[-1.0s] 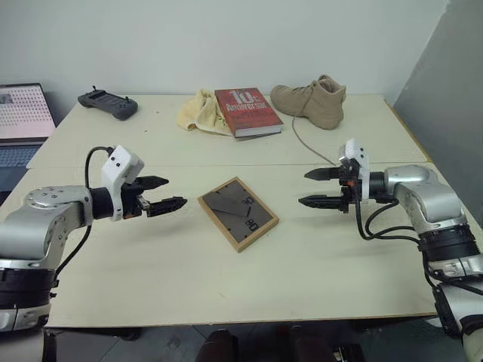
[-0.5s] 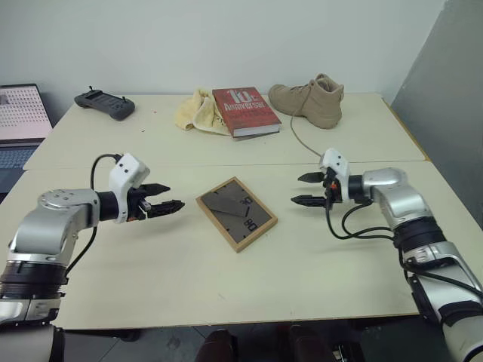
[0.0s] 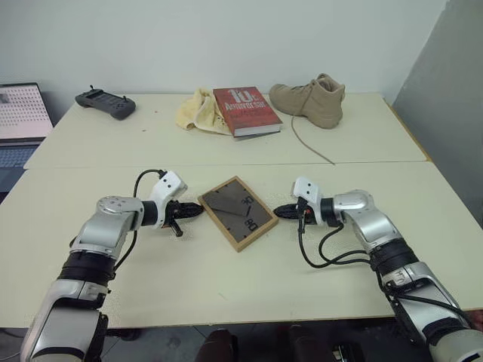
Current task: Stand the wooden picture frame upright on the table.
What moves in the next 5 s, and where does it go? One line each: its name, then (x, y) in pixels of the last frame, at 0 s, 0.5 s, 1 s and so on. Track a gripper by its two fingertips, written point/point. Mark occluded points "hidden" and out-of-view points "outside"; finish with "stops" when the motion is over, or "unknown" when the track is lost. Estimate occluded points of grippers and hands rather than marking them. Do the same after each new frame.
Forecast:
wooden picture frame: (238, 214) (239, 216) (235, 216) (230, 220) (226, 224) (220, 228) (214, 218) (214, 213) (224, 208) (223, 186) (228, 165)
left gripper: (204, 210)/(202, 207) (216, 209)/(214, 206) (205, 219)/(202, 219) (221, 224)/(216, 225) (237, 228)/(230, 230) (232, 235)/(226, 237) (229, 221)/(223, 224) (223, 218)/(219, 222) (218, 217)/(214, 221) (218, 198)/(214, 202) (225, 181)/(222, 185)
right gripper: (273, 212)/(275, 210) (265, 225)/(266, 223) (272, 204)/(273, 203) (260, 206)/(261, 204) (248, 208)/(249, 206) (256, 204)/(257, 201) (260, 201)/(262, 199) (260, 200)/(261, 198) (260, 199)/(262, 197) (266, 161)/(270, 153) (238, 163)/(248, 145)

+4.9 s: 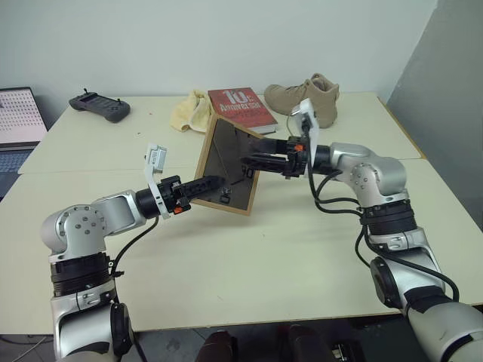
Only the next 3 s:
wooden picture frame: (228, 164) (229, 165) (228, 180) (236, 184) (244, 180) (254, 150) (257, 135)
left gripper: (225, 180)/(221, 185) (227, 182)/(223, 186) (224, 190)/(220, 195) (231, 194)/(227, 199) (233, 196)/(226, 199) (217, 203)/(198, 200) (215, 210)/(190, 199)
right gripper: (241, 160)/(250, 144) (225, 174)/(243, 151) (287, 182)/(298, 152) (268, 164)/(274, 169) (258, 156)/(259, 168) (262, 160)/(265, 157) (259, 162)/(264, 155)

